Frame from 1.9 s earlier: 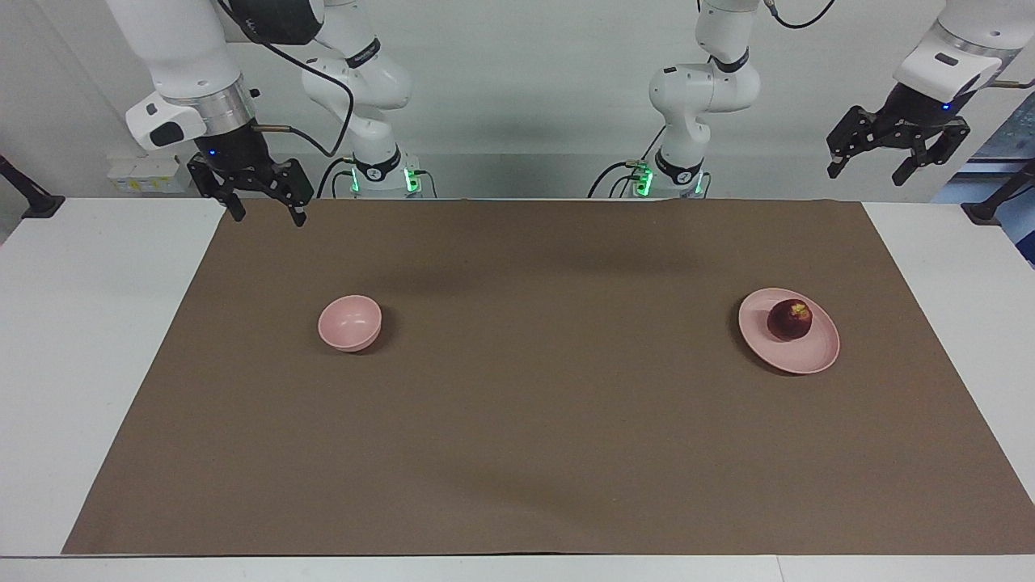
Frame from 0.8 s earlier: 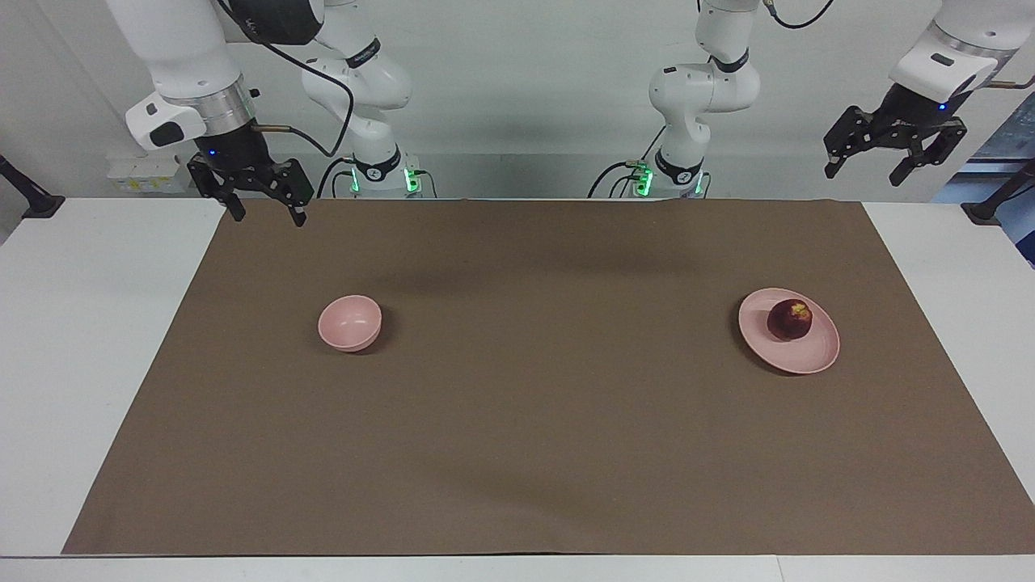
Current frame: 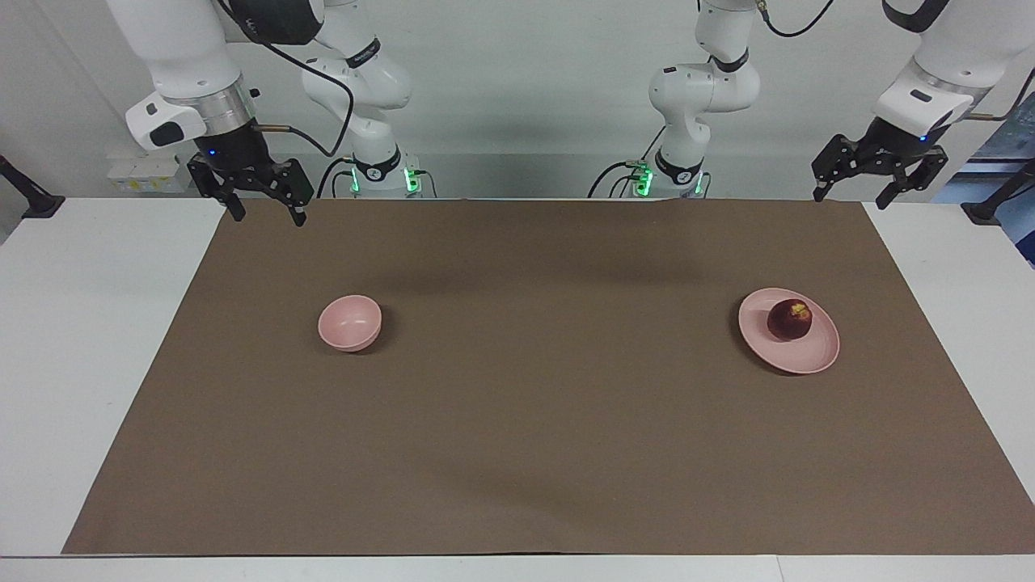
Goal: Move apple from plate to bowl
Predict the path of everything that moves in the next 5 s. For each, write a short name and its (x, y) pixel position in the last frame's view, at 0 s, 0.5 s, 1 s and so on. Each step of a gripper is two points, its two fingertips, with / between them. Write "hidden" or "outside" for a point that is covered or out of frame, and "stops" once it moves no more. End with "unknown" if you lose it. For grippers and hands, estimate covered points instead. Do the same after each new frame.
dark red apple: (789, 318) (789, 318) (789, 318) (790, 318) (786, 312) (746, 299) (676, 295) (612, 299) (590, 297) stops
robot's left gripper: (821, 197)/(880, 204) (801, 261)/(853, 265) (780, 308)/(826, 312) (774, 316)/(816, 320) (774, 311)/(801, 312) (746, 296)/(771, 300) (671, 287)/(693, 293) (593, 290)/(613, 298) (579, 288)/(598, 296) stops
robot's right gripper: (243, 217)/(299, 222) (244, 218)/(300, 222) (280, 231)/(334, 232) (341, 263)/(390, 267) (415, 282)/(457, 292) (492, 285)/(520, 306) (536, 287)/(553, 317) (570, 287)/(587, 318) (571, 289)/(587, 319) stops

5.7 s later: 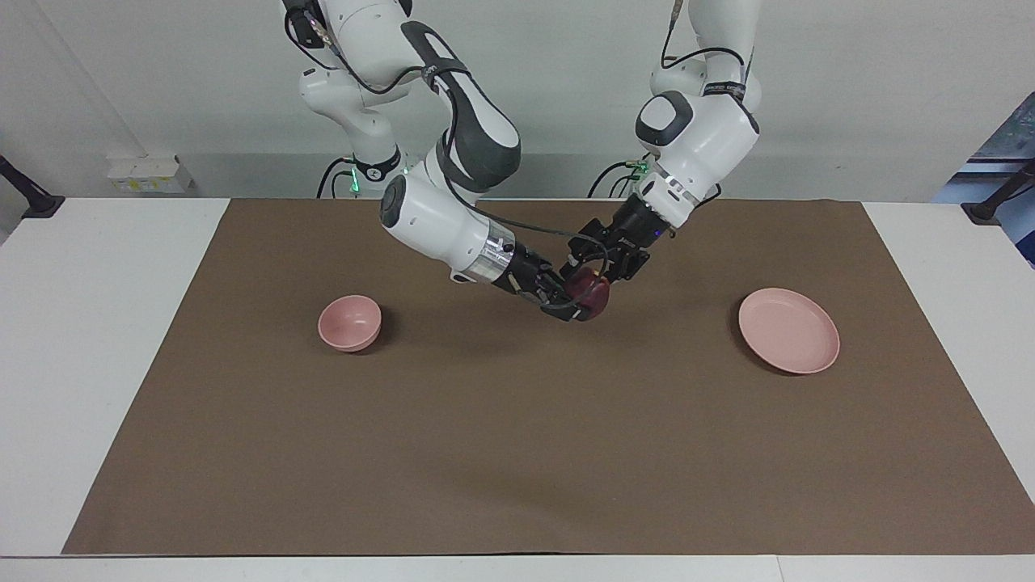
dark red apple: (587, 294) (541, 291) (485, 290) (426, 308) (364, 321) (347, 320) stops
robot's left gripper: (564, 278)/(595, 291) (565, 276)/(595, 291) (603, 287)/(641, 298) (677, 286)/(726, 294) (764, 232)/(824, 240) (796, 201)/(859, 208) (818, 193)/(879, 199) stops
robot's right gripper: (573, 295)/(585, 315) (531, 293)/(545, 311) (473, 296)/(493, 309) (414, 312)/(444, 317) (346, 333)/(377, 333) (335, 322)/(365, 322) (338, 324)/(367, 323) (319, 323)/(366, 322) (286, 308)/(337, 308) (242, 247)/(298, 252) (233, 230)/(290, 234)

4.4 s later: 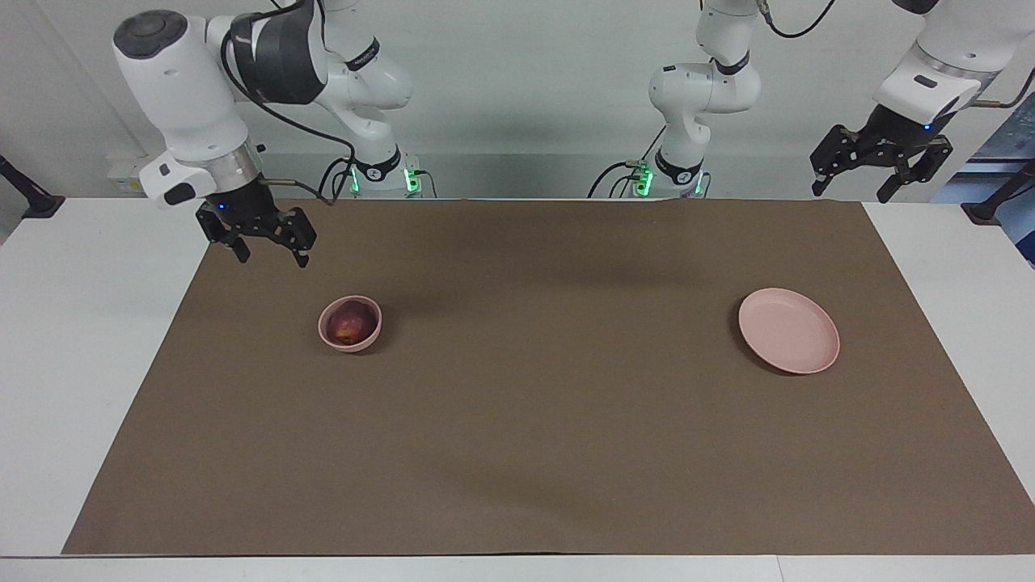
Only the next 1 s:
robot's right gripper: (248, 260)/(303, 264) (232, 228)/(289, 233) (235, 230)/(292, 235)

